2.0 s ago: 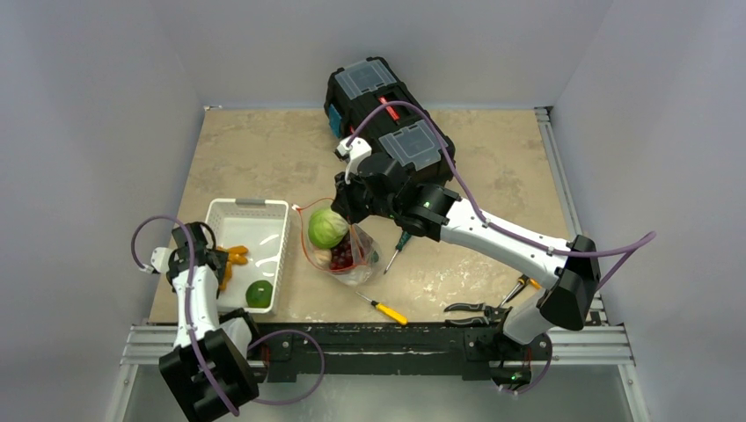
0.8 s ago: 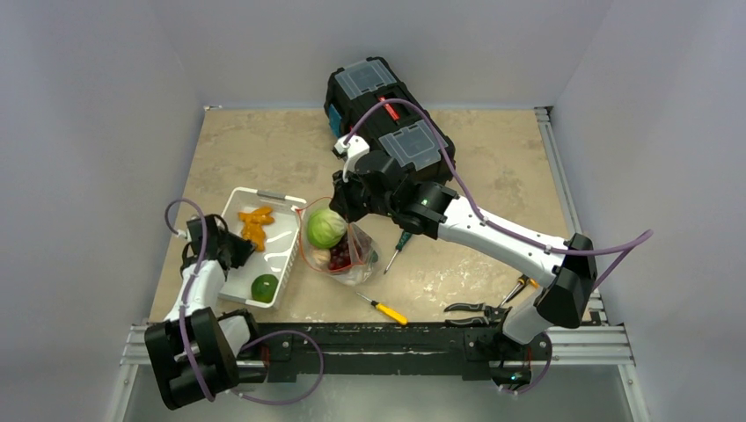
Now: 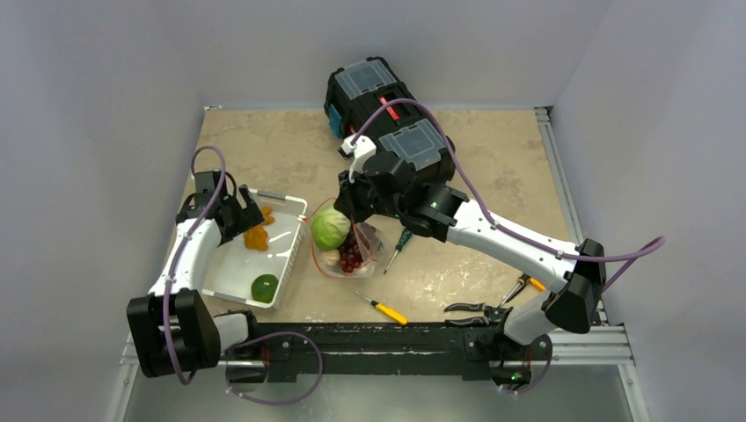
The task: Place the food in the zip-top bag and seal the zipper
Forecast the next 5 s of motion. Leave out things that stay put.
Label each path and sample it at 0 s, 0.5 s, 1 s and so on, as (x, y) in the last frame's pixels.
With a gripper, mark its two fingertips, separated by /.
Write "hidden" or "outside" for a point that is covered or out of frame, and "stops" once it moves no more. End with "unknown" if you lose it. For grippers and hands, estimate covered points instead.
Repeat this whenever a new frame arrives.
orange ginger-shaped toy food: (259, 230) (261, 230) (261, 230) (260, 227) (250, 193) (277, 186) (336, 231) (335, 238) (331, 243) stops
light green cabbage: (330, 228) (334, 228) (335, 232) (333, 232) (330, 232) (332, 224) (343, 213) (339, 218) (335, 224) stops
dark red grapes: (351, 253) (352, 253) (353, 256) (354, 256) (350, 258) (345, 252) (362, 240) (360, 241) (358, 243) stops
robot's left gripper: (231, 237)/(259, 222) (250, 251)/(274, 235) (253, 252)/(268, 241) (255, 248)/(262, 243) (247, 227)/(254, 223) (270, 209)/(278, 211) (320, 238)/(325, 245) (311, 240)/(317, 247) (297, 256)/(304, 263) (302, 262)/(308, 268) (293, 249)/(298, 257)
robot's right gripper: (335, 204)/(337, 204) (339, 204)/(341, 203) (341, 206)/(342, 205) (339, 208)/(341, 207) (336, 208)/(338, 207) (339, 199)/(341, 198) (352, 189)/(354, 189) (350, 196)/(351, 196) (339, 204)/(341, 203) (336, 208)/(337, 207) (336, 212)/(337, 211)

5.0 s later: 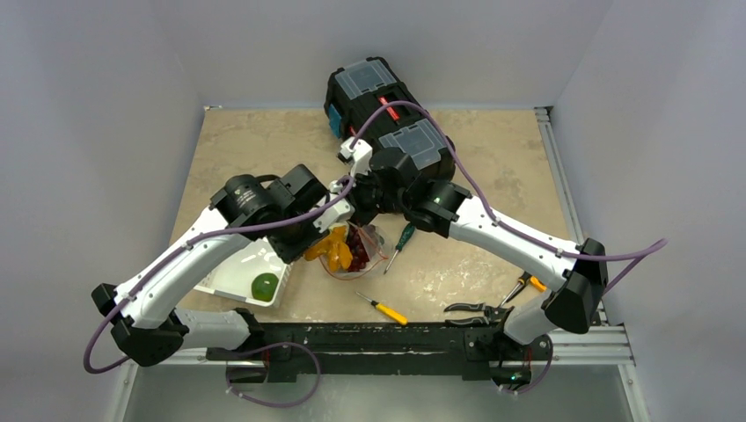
orange ginger-shaped toy food: (331, 248) (333, 247) (334, 254) (330, 259) (328, 259) (328, 257) (329, 257) (331, 251) (332, 249) (332, 237) (334, 230)
clear zip-top bag with orange zipper: (351, 241) (351, 240) (346, 246) (343, 249) (341, 249) (340, 247) (339, 247) (336, 244) (340, 242) (333, 244) (332, 238)
light green cabbage: (335, 227) (334, 227) (331, 230) (328, 231) (327, 232) (325, 233) (325, 233) (322, 233) (326, 228) (318, 230) (316, 224)
white garlic-like toy food: hidden hidden hidden hidden hidden hidden hidden hidden (362, 267) (347, 274) (349, 265)
robot's left gripper: (292, 249)/(297, 257) (294, 247)/(300, 255) (295, 260)/(300, 268) (298, 252)/(307, 264) (290, 247)/(304, 261) (296, 268)/(315, 270) (315, 265)/(320, 265) (317, 258)/(318, 258) (314, 258)/(315, 258) (311, 227)/(312, 227) (313, 227)/(314, 227)
robot's right gripper: (335, 213)/(337, 212) (339, 210)/(340, 209) (329, 213)/(330, 212) (329, 213)/(330, 212) (329, 213)/(330, 212) (328, 213)/(330, 212) (329, 213)/(330, 212) (331, 209)/(333, 208) (332, 208)/(334, 207) (324, 206)/(325, 205) (323, 201)/(324, 199)

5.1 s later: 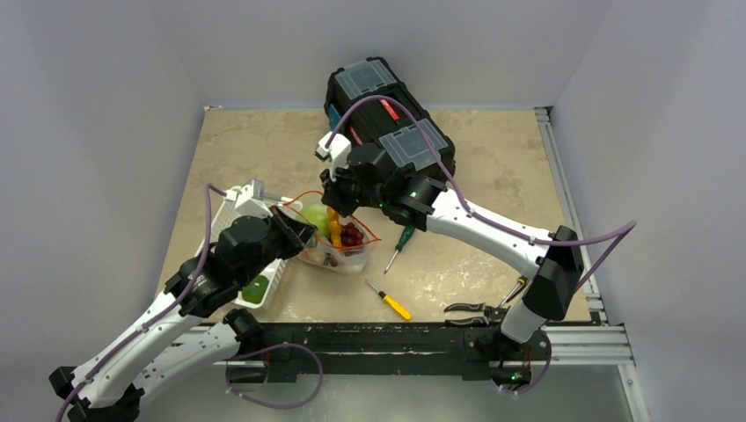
dark red grapes: (350, 237) (351, 239) (351, 238) (350, 238) (350, 237) (350, 237) (350, 236) (334, 249) (337, 246) (343, 243) (347, 244)
white garlic-like toy food: (352, 261) (352, 262) (351, 261) (351, 261) (351, 261) (351, 261) (349, 263) (331, 270) (332, 269) (338, 269) (342, 269)
robot's left gripper: (314, 227)/(315, 226) (316, 231)/(317, 230) (314, 231)/(315, 230) (314, 232)/(315, 232) (314, 233)/(314, 232) (314, 233)/(315, 233) (316, 225)/(317, 225) (317, 211)/(318, 211) (304, 228)/(316, 223) (323, 233)/(326, 232) (326, 232)/(327, 232)
robot's right gripper: (322, 200)/(324, 199) (321, 195)/(335, 182) (333, 211)/(343, 203) (341, 225)/(347, 221) (335, 183)/(359, 166) (331, 200)/(339, 190) (329, 205)/(330, 204) (327, 223)/(328, 221) (330, 212)/(331, 211) (331, 207)/(333, 205) (325, 218)/(347, 210)

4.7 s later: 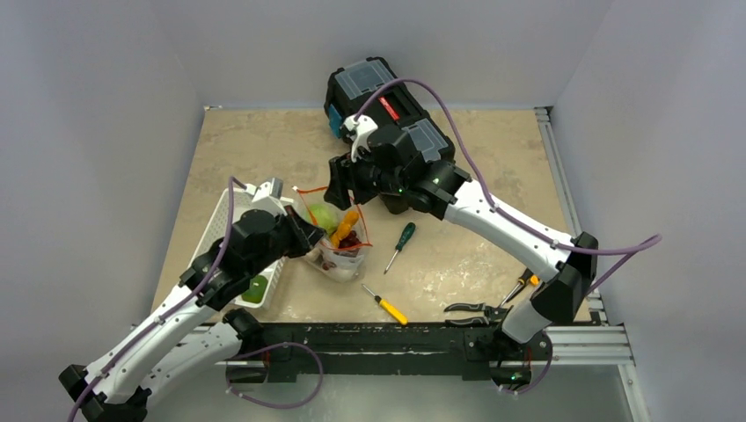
orange ginger-shaped toy food: (344, 227) (342, 234) (339, 236) (336, 238) (332, 237) (327, 233) (328, 235) (330, 236) (330, 234) (328, 230) (325, 224)
dark red grapes: (347, 242) (347, 245) (346, 247) (345, 248) (344, 248) (340, 249) (340, 249) (342, 248) (342, 247) (339, 249) (334, 252)
robot's left gripper: (323, 231)/(324, 230) (325, 233)/(326, 233) (323, 235)/(324, 235) (324, 237)/(325, 236) (319, 239)/(320, 239) (312, 244)/(312, 244) (313, 244)/(314, 244) (313, 245)/(314, 245) (313, 245)/(314, 245) (319, 232)/(320, 232) (319, 226)/(320, 226)
robot's right gripper: (326, 197)/(344, 187) (332, 222)/(347, 221) (339, 225)/(357, 229) (332, 229)/(338, 230) (319, 217)/(325, 214) (312, 212)/(316, 207) (310, 241)/(316, 229) (318, 222)/(337, 202) (339, 211)/(353, 200) (323, 236)/(324, 235) (324, 229)/(325, 227)

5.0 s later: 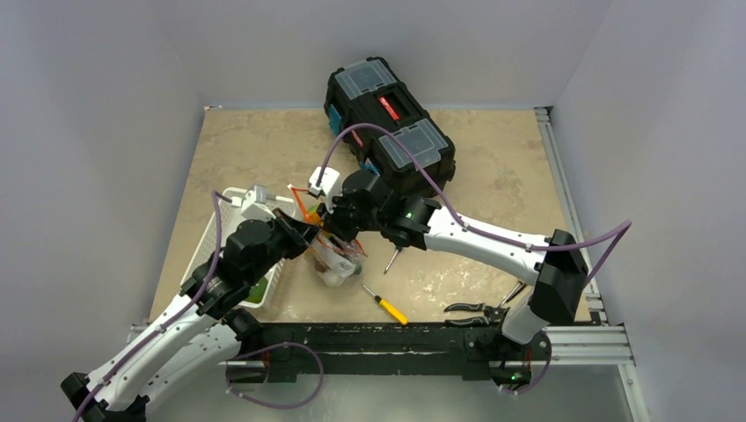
orange ginger-shaped toy food: (324, 223) (322, 225) (321, 223) (322, 221) (322, 218) (323, 214) (325, 213) (328, 213) (325, 215) (332, 236) (337, 246)
light green cabbage: (317, 220) (317, 222) (316, 223) (316, 222) (316, 222) (317, 222) (318, 222) (322, 220) (320, 224) (314, 236) (314, 247)
dark red grapes: (333, 253) (331, 259) (329, 261) (330, 258) (332, 254) (335, 250) (338, 250) (341, 249) (337, 250) (348, 260) (353, 261)
white garlic-like toy food: (335, 275) (342, 275) (342, 275) (342, 273) (343, 268) (345, 263) (349, 262) (353, 259) (351, 261) (364, 263) (368, 264)
pink peach: hidden hidden hidden hidden hidden (305, 245) (308, 246) (311, 245) (310, 246) (308, 262) (309, 270)
robot's left gripper: (319, 226)/(319, 226) (324, 233)/(325, 233) (323, 230)/(323, 230) (323, 228)/(324, 228) (275, 195)/(299, 192) (287, 187)/(308, 189) (298, 176)/(304, 177) (310, 182)/(312, 185) (316, 194)/(316, 194) (305, 208)/(307, 209) (311, 228)/(313, 230)
robot's right gripper: (323, 229)/(325, 225) (313, 243)/(325, 218) (325, 257)/(336, 228) (325, 248)/(331, 239) (336, 215)/(337, 213) (335, 221)/(336, 219) (338, 223)/(338, 221) (341, 220)/(343, 216) (331, 226)/(348, 194) (320, 221)/(336, 183) (307, 247)/(303, 210)

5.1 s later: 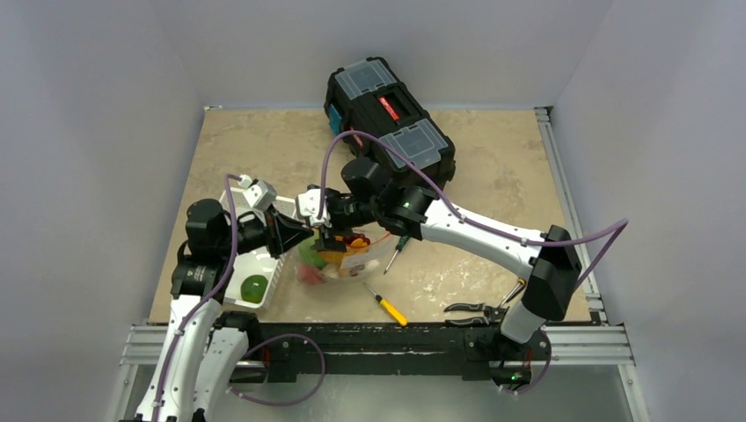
robot's left gripper: (311, 228)/(312, 230) (311, 229)/(312, 232) (303, 222)/(319, 245) (304, 213)/(315, 227) (318, 221)/(319, 222) (317, 228)/(317, 229) stops
robot's right gripper: (311, 247)/(306, 213) (319, 231)/(319, 227) (324, 226)/(324, 224) (321, 225)/(321, 223) (321, 226)/(321, 224) (316, 228)/(315, 202) (298, 234)/(297, 213) (303, 233)/(303, 219) (307, 228)/(307, 221) (317, 226)/(317, 223) (321, 226)/(321, 222)

